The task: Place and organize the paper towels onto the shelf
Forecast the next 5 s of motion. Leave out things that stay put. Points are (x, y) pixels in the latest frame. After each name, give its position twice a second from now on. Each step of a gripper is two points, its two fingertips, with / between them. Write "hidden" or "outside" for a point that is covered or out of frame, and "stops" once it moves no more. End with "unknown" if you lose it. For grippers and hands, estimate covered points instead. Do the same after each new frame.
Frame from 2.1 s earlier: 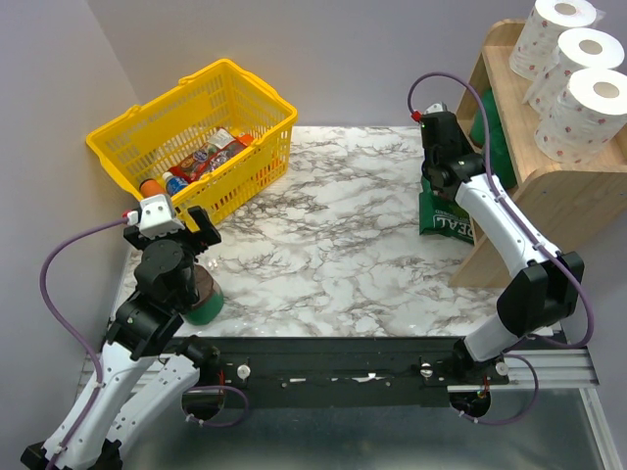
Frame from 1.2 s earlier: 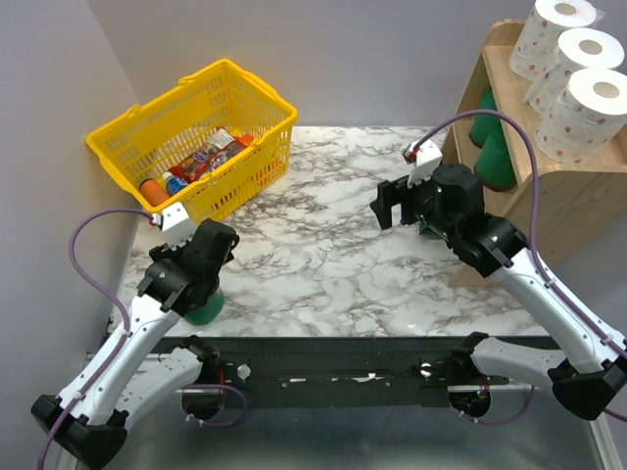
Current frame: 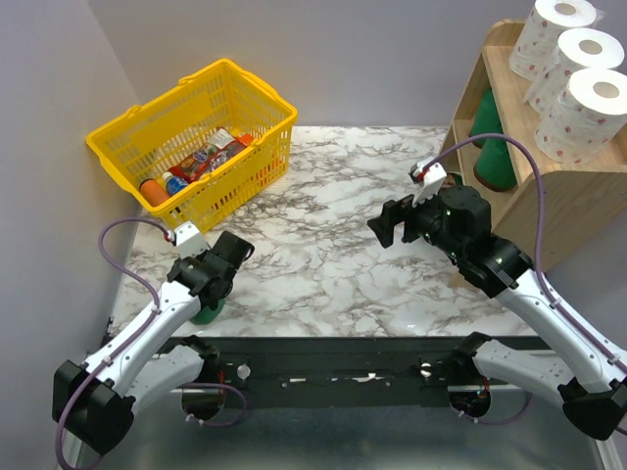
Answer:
green wrapped paper roll with brown end: (200, 296) (259, 268) (305, 236) (310, 224) (310, 224) (307, 226) (309, 229) (309, 229) (316, 223) (335, 208) (386, 180)
robot's left gripper: (200, 282)/(212, 274) (255, 249)/(264, 244) (286, 226)/(291, 226) (286, 217)/(288, 218) (285, 220)/(286, 221) (282, 222)/(284, 223) (282, 223)/(284, 225) (284, 224)/(285, 225) (283, 223)/(284, 229) (269, 229)/(281, 236) (228, 232)/(258, 238)
robot's right gripper: (370, 220)/(399, 205) (365, 224)/(392, 209) (356, 250)/(368, 235) (361, 250)/(360, 231) (343, 243)/(342, 224) (334, 240)/(339, 225) (335, 239)/(342, 228) (322, 238)/(328, 229) (328, 239)/(330, 233) (344, 227)/(350, 220) (375, 180)/(389, 172)

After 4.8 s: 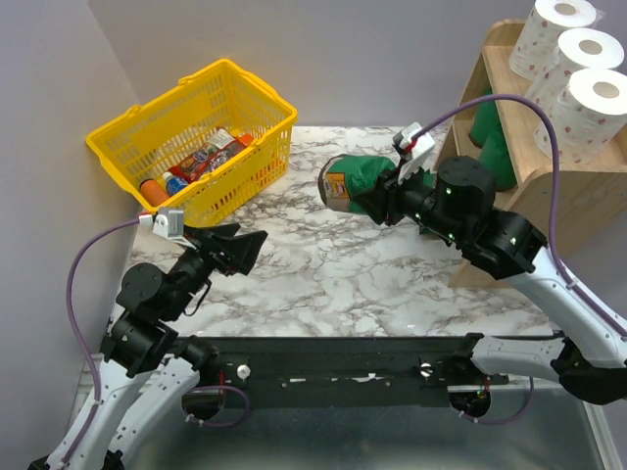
green wrapped paper roll with brown end: (358, 184) (429, 174) (476, 181) (482, 188) (487, 193) (487, 197) (488, 199) (498, 198) (505, 198) stops
robot's left gripper: (239, 223)/(265, 230) (225, 234)/(257, 241) (224, 235)/(257, 241) (224, 235)/(256, 242) (222, 235)/(254, 242) stops
robot's right gripper: (356, 194)/(365, 187) (411, 183)/(425, 174) (450, 189)/(465, 180) (458, 188)/(475, 179) (470, 187)/(491, 177) (466, 184)/(497, 171) (463, 169)/(489, 159) (446, 190)/(456, 184) (464, 201)/(475, 196) (477, 204)/(489, 199) (430, 202)/(449, 194)

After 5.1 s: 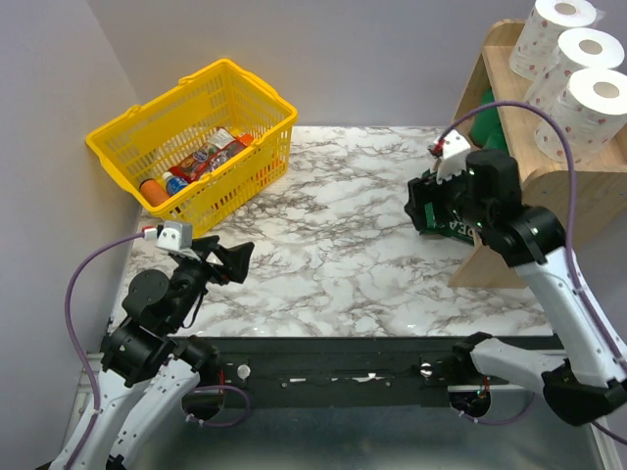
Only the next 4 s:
robot's left gripper: (219, 236)/(252, 242) (205, 212)/(240, 224) (210, 220)/(243, 233) (211, 221)/(244, 234) stops
robot's right gripper: (408, 206)/(439, 192) (417, 234)/(442, 218) (423, 242)/(445, 232) stops

